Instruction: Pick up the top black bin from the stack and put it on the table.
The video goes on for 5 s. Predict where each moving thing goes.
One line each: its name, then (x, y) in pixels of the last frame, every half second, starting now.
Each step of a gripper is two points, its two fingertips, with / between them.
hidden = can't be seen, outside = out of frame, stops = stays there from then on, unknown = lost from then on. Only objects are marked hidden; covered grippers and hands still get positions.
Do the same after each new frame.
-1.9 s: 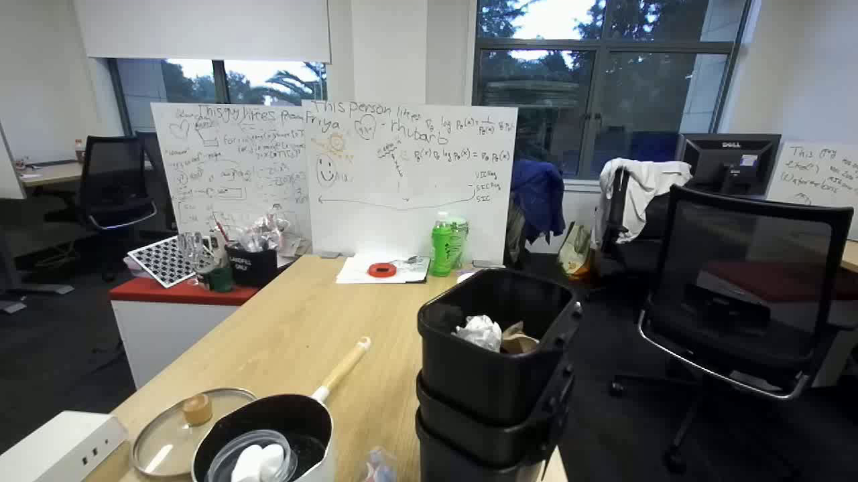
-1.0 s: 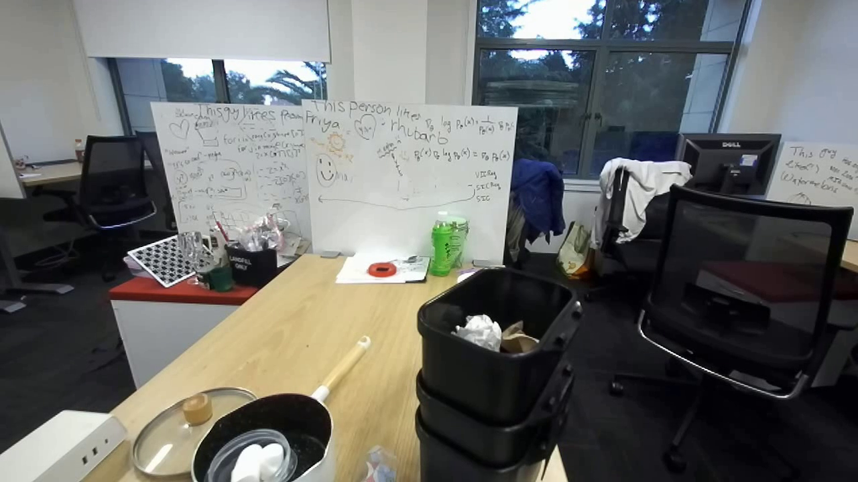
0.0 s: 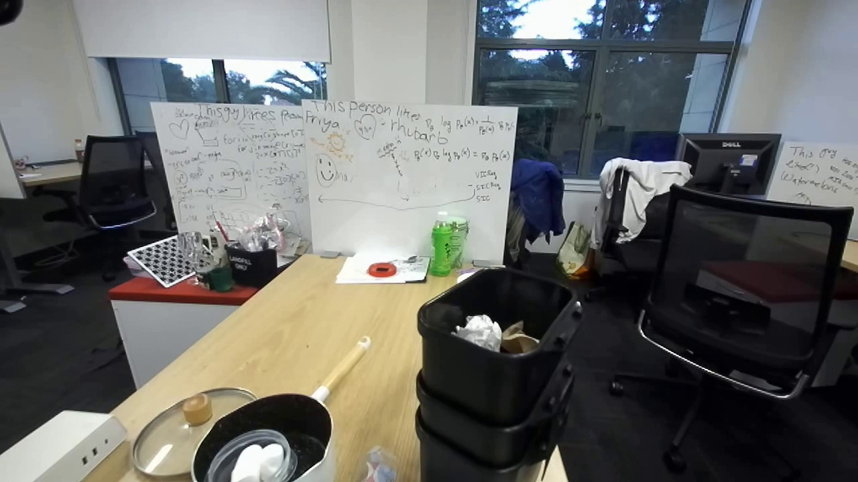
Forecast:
gripper: outside outside (7, 203)/outside (191, 204)/(175, 189) (316, 211)/(289, 198) (333, 215)/(305, 202) (349, 223)/(317, 209) (424, 253)/(382, 237) (444, 284)/(398, 269) (438, 317)/(400, 295) (451, 316)/(421, 292)

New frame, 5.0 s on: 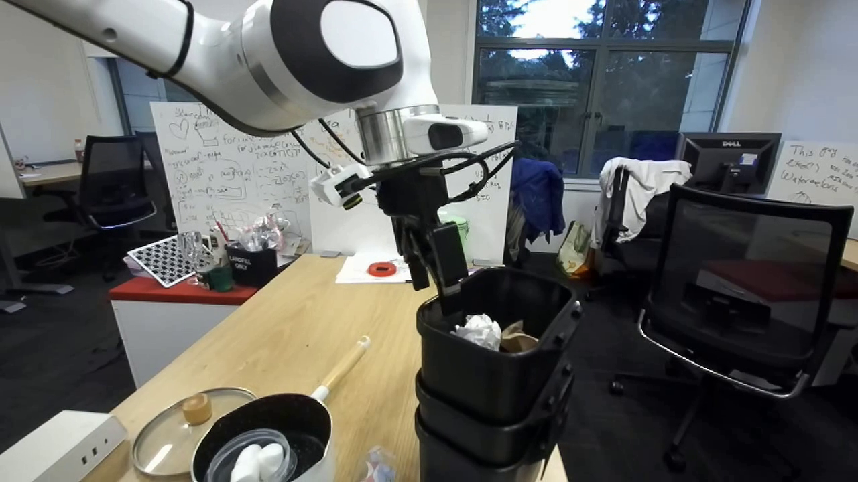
black bin with crumpled paper: (497, 356) (497, 356) (495, 359) (495, 365) (498, 355) (514, 332) (521, 296) (500, 246) (408, 224) (314, 245) (228, 307)
black plastic bin: (492, 416) (492, 417) (489, 419) (492, 426) (496, 423) (509, 421) stops
black plastic bin: (488, 454) (488, 454) (485, 457) (490, 463) (494, 460) (506, 458) stops
gripper: (451, 316)/(421, 292) (463, 318)/(443, 296) (465, 317)/(459, 308) (479, 316)/(478, 313) (483, 304)/(481, 301) (498, 270)/(496, 268) (504, 242)/(503, 240) (487, 195)/(486, 193) (400, 170)/(399, 168) (318, 196)/(318, 194) (245, 243)/(245, 241)

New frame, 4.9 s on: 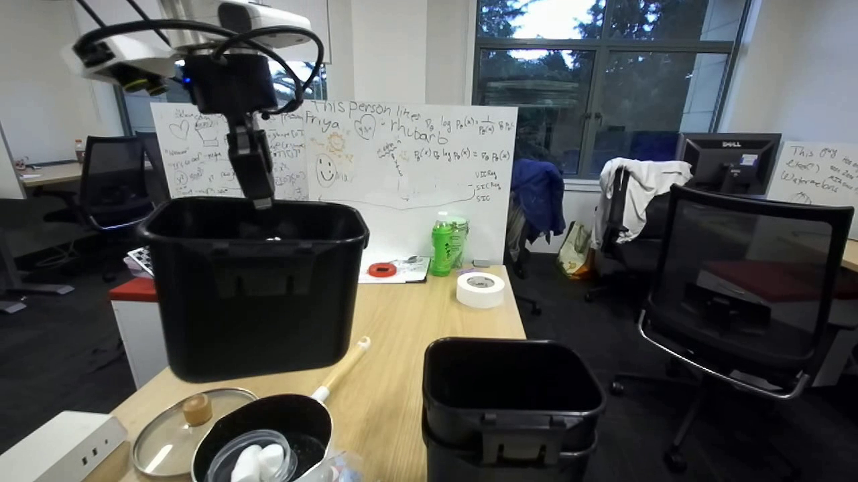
black bin with crumpled paper: (256, 287) (152, 362) (107, 400) (67, 436) (27, 471) (23, 469) (13, 475) (11, 473) (9, 476) hidden hidden
gripper: (269, 226)/(269, 224) (190, 281)/(191, 278) (185, 284)/(187, 281) (99, 345)/(102, 342) outside outside outside outside outside outside outside

